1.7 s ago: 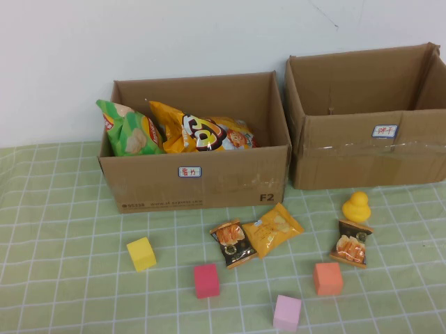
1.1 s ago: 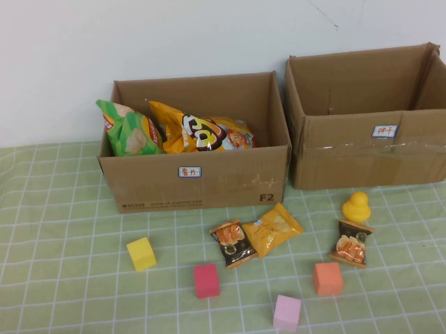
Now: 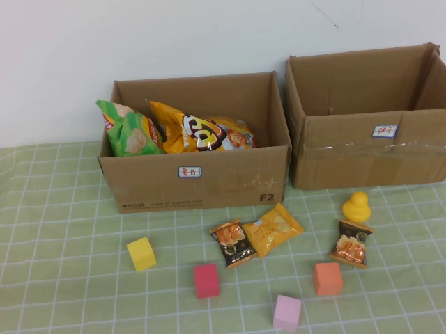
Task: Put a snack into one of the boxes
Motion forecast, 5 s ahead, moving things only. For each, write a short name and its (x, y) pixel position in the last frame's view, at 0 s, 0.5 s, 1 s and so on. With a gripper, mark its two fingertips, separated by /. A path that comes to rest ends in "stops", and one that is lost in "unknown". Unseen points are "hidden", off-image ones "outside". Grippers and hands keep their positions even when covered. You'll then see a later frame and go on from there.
black and orange snack packet: (352, 244) (352, 244) (352, 244) (352, 244) (352, 244) (352, 244) (352, 244) (352, 244) (353, 242) (361, 233) (368, 228)
robot's right gripper: outside outside outside outside outside (361, 228)/(396, 219) (339, 224)/(375, 221) (347, 242)/(369, 241) (329, 233)/(367, 234) (331, 241)/(368, 237) (349, 250)/(376, 244)

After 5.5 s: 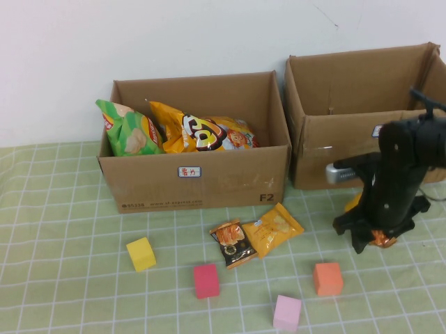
black and orange snack packet: (376, 229) (362, 207) (378, 155) (367, 95) (346, 40) hidden hidden hidden hidden hidden hidden
robot's right gripper: (358, 247)/(380, 242) (339, 226)/(361, 222) (346, 177)/(368, 170) (346, 102)/(369, 93) (330, 62)/(353, 53) (331, 77)/(360, 70) (339, 88)/(370, 81) (383, 55)/(385, 54) outside outside outside

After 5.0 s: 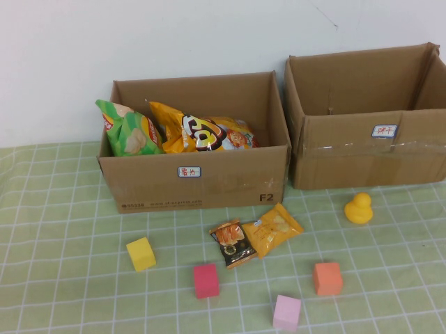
black and orange snack packet: (233, 244) (233, 244) (233, 244) (233, 244) (233, 244) (233, 244) (233, 249) (230, 260) (227, 272) (230, 275) (234, 278)
red foam cube: (206, 280) (206, 280) (206, 280) (206, 280) (206, 280) (206, 280) (206, 280) (204, 282) (197, 288) stops
robot's left gripper: outside (36, 274)/(36, 274) (106, 207)/(107, 207) (234, 229)/(234, 229) (232, 248)/(232, 248) (228, 222)/(257, 234) (234, 219)/(266, 229) (230, 240)/(258, 254) (231, 251)/(258, 262) (229, 251)/(257, 259) (239, 253)/(267, 262)

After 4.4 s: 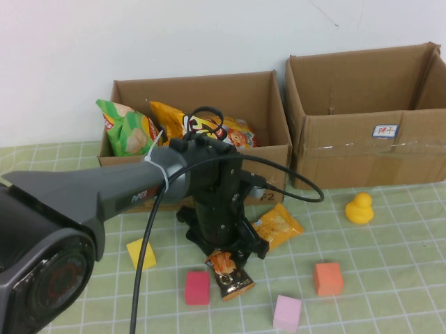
black and orange snack packet: (229, 274) (233, 277) (237, 281) stops
red foam cube: (197, 288) (197, 288) (197, 288) (197, 286) (198, 282) (198, 278) (197, 277) stops
light pink foam cube: (287, 313) (287, 313) (287, 313) (288, 310) (290, 306) (292, 302) (292, 302) (291, 305) (289, 309) stops
robot's left gripper: (230, 250)/(257, 259) (232, 252)/(260, 260) (257, 256)/(287, 269) (237, 288)/(268, 302) (231, 302)/(259, 320) (237, 291)/(265, 303) (235, 301)/(263, 316) (261, 279)/(290, 293) (249, 269)/(280, 273) (234, 270)/(265, 273) (235, 277)/(266, 281)

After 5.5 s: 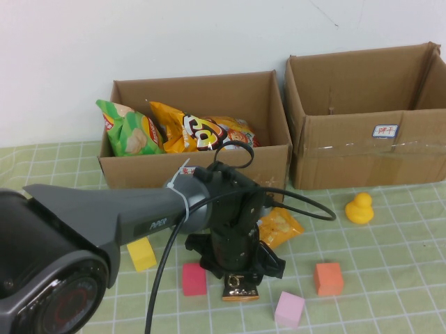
black and orange snack packet: (240, 280) (240, 267) (256, 219) (291, 144) (327, 78) hidden hidden hidden hidden hidden hidden
robot's left gripper: (240, 274)/(266, 278) (252, 272)/(256, 273) (270, 226)/(272, 227) (316, 128)/(318, 128) (339, 86)/(341, 86) (359, 61)/(367, 62) (310, 85)/(331, 95) (276, 106)/(276, 106) (267, 237)/(267, 237) (272, 217)/(298, 239) (266, 210)/(299, 236)

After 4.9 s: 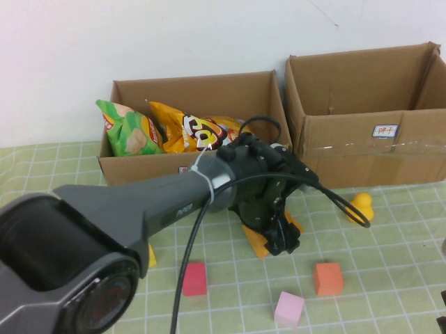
small yellow-orange snack packet: (272, 230) (272, 230) (272, 231) (290, 207) (358, 95) (359, 40) hidden hidden hidden hidden hidden
robot's left gripper: (262, 215)/(296, 241) (262, 221)/(295, 244) (270, 231)/(292, 245) (288, 211)/(309, 221) (363, 84)/(390, 90) (338, 52)/(374, 66) (298, 52)/(303, 55) outside outside outside (61, 205)/(61, 205)

